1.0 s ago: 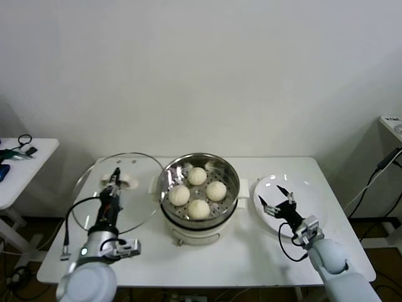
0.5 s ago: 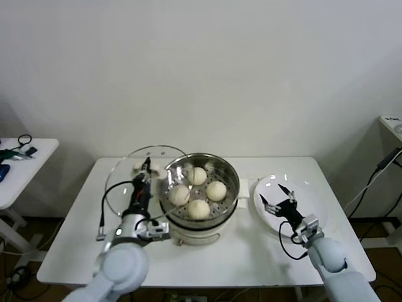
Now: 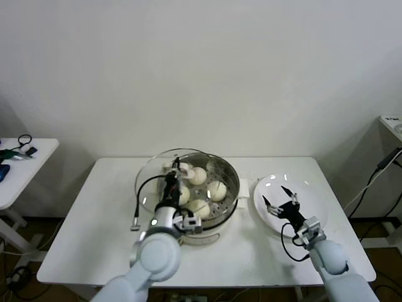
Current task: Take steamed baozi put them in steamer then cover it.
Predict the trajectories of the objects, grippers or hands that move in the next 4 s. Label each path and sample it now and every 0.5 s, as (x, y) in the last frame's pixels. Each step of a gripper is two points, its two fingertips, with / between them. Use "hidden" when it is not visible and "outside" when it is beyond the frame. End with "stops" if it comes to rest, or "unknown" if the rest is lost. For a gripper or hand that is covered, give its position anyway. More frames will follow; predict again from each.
glass lid with white handle: (178, 182) (190, 182) (199, 183) stops
robot's left gripper: (174, 157)/(174, 159) (190, 156)/(190, 158) (199, 158)/(200, 160) (200, 162)/(200, 163) (199, 162)/(199, 164) (198, 164)/(198, 166) (198, 157)/(200, 169) (189, 157)/(194, 176) (156, 162)/(170, 180)
robot's right gripper: (282, 187)/(263, 196) (284, 188)/(265, 197) (287, 189)/(267, 198) (287, 189)/(267, 198) (287, 190)/(267, 199) (288, 189)/(269, 199) (290, 189)/(270, 197) (291, 188)/(271, 197) (293, 187)/(273, 196)

